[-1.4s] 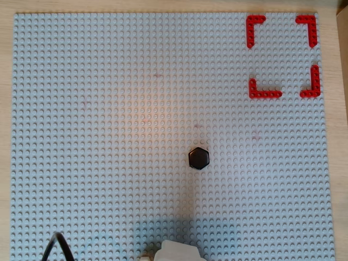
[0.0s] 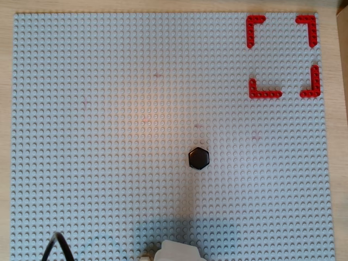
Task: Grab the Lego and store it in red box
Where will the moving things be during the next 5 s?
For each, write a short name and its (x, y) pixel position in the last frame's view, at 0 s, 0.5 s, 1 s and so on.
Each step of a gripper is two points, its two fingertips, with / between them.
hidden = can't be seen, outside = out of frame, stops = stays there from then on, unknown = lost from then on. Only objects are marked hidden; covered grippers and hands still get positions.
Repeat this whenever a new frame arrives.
white robot gripper: outside outside outside (191, 177)/(200, 178) (228, 153)/(237, 156) (204, 152)/(216, 153) (189, 155)/(213, 159) (183, 155)/(213, 159) (182, 154)/(211, 158) (185, 155)/(210, 159) (188, 156)/(209, 159)

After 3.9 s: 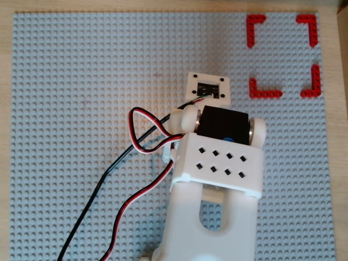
white robot gripper: (182, 153)/(212, 158) (184, 155)/(211, 158) (187, 156)/(210, 159) (190, 154)/(210, 157) (192, 141)/(213, 144) (214, 107)/(238, 111) (252, 75)/(275, 82) (270, 56)/(290, 65) (272, 55)/(294, 65) (283, 42)/(306, 53) outside

